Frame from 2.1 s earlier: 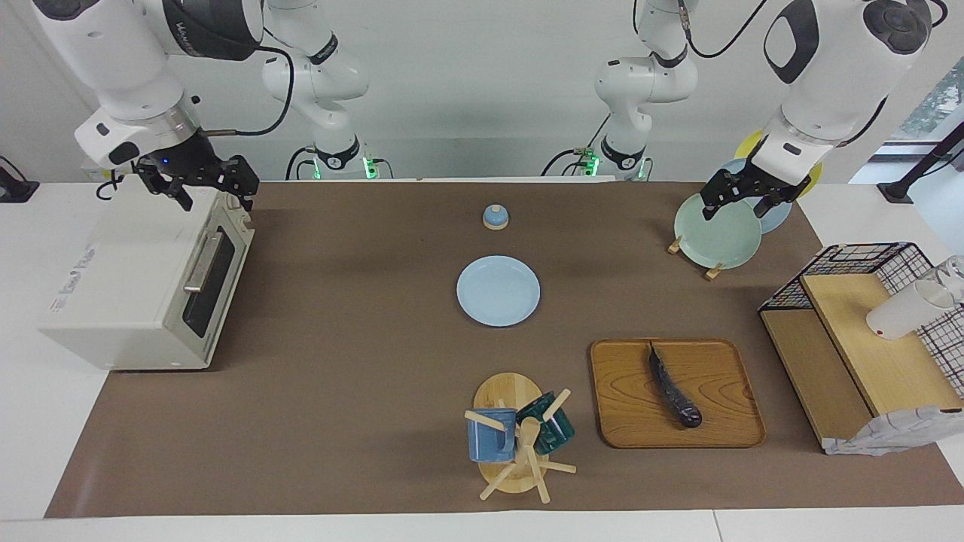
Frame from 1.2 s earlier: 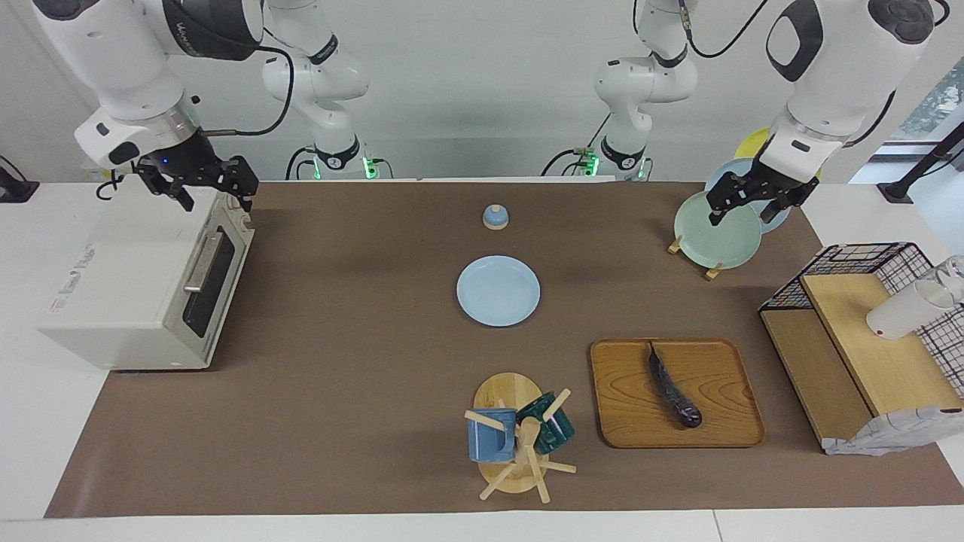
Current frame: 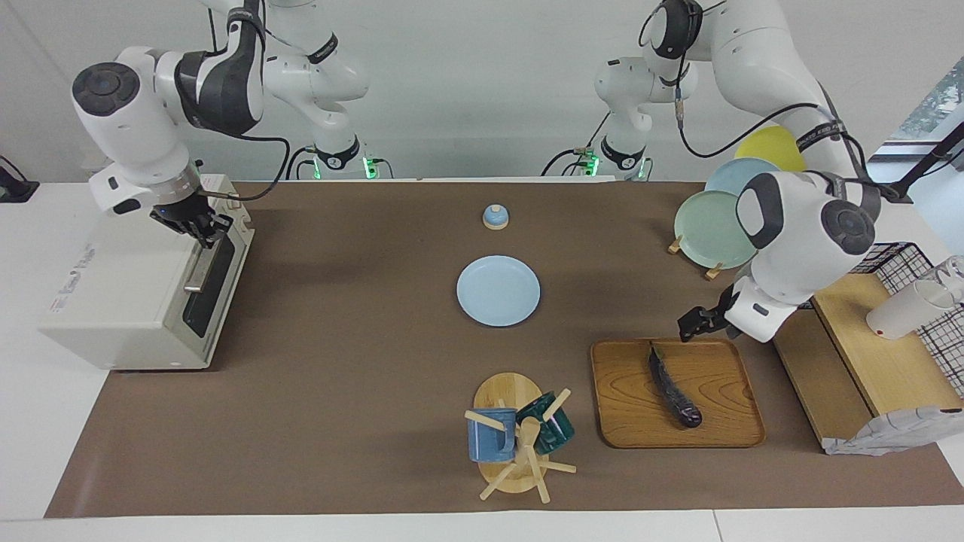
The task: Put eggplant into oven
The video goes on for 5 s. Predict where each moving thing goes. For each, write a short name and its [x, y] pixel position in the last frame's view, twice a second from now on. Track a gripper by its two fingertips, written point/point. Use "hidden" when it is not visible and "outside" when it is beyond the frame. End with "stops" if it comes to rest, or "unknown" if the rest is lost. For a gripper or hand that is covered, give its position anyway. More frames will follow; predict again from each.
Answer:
dark purple eggplant: [673, 390] [673, 390] [673, 390] [673, 390] [673, 390] [675, 391] [647, 371] [549, 309] [511, 303] stops
oven door with glass window: [211, 282] [211, 282] [221, 287] [247, 300] [256, 302] stops
robot's left gripper: [680, 352]/[721, 347] [668, 385]/[709, 378] [652, 387]/[691, 380] [649, 385]/[683, 378] [652, 386]/[676, 381] [661, 385]/[671, 383] [639, 355]/[650, 352] [529, 302]/[540, 300] [502, 301]/[512, 299] [495, 301]/[519, 297] [555, 294]/[596, 288]
robot's right gripper: [206, 249]/[206, 249] [204, 254]/[205, 254] [228, 259]/[229, 259] [292, 294]/[292, 294] [303, 304]/[304, 304] [320, 306]/[320, 306] [333, 300]/[333, 300] [331, 298]/[351, 300] [333, 299]/[355, 300] [336, 298]/[359, 300] [370, 292]/[393, 292]

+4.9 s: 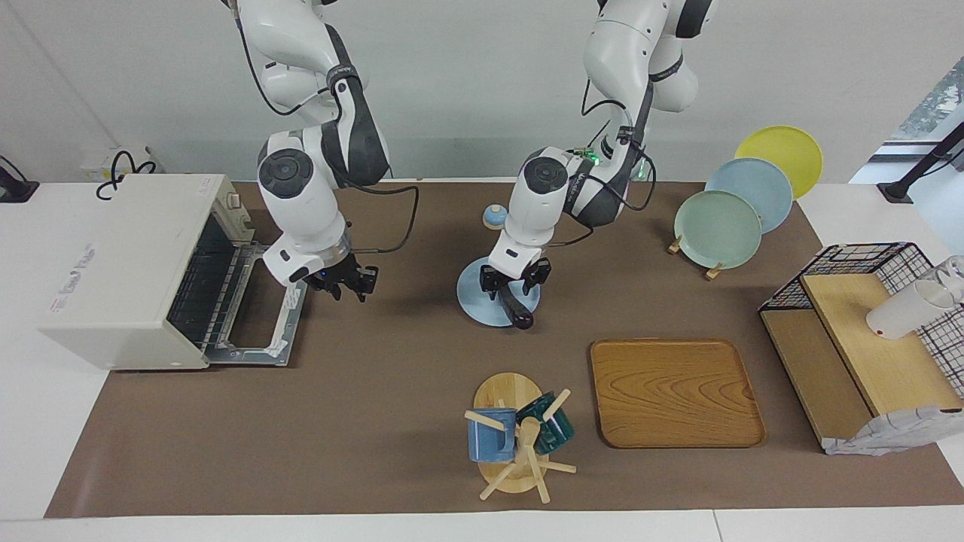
dark purple eggplant: [511, 303] [511, 303] [511, 303] [511, 303] [508, 299] [470, 294] [372, 295] [294, 291] [222, 288] [206, 288] [209, 287]
light blue plate: [499, 291] [499, 291] [499, 291] [499, 291] [499, 289] [467, 289] [371, 292] [293, 290] [223, 285] [208, 285] [206, 288]
robot's left gripper: [520, 295]/[559, 289] [651, 296]/[695, 290] [704, 260]/[750, 258] [704, 235]/[750, 232] [712, 216]/[760, 214] [719, 226]/[767, 224] stops
robot's right gripper: [351, 296]/[374, 297] [466, 265]/[482, 265] [543, 274]/[560, 273] [533, 284]/[552, 281] [536, 282]/[538, 282] [513, 280]/[514, 280] [435, 287]/[436, 287] [338, 291]/[339, 291] [266, 281]/[267, 281] [248, 285]/[249, 285] [252, 282]/[262, 282]

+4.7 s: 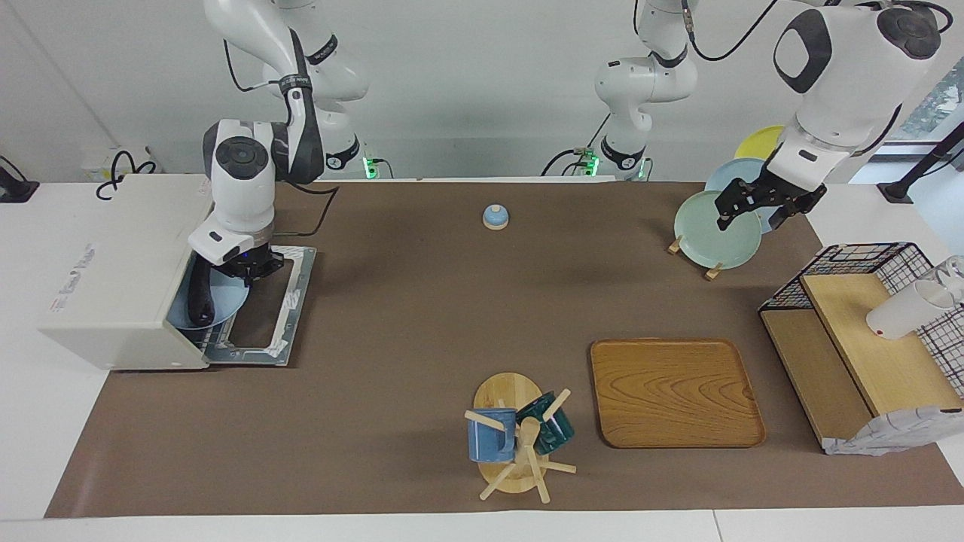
light blue plate: [202, 286] [209, 290] [209, 291] [209, 291] [209, 291] [202, 289] [185, 288] stops
oven door with glass window: [262, 306] [262, 306] [262, 306] [262, 306] [262, 306] [254, 303] [226, 290] [212, 282] stops
robot's right gripper: [247, 284]/[249, 284] [243, 279]/[271, 279] [283, 283]/[299, 282] [314, 302]/[314, 302] [306, 307]/[307, 307] [303, 305]/[304, 305] [249, 283]/[249, 283] [196, 252]/[196, 252] [187, 234]/[219, 230] [196, 228]/[254, 224] [202, 214]/[258, 212]

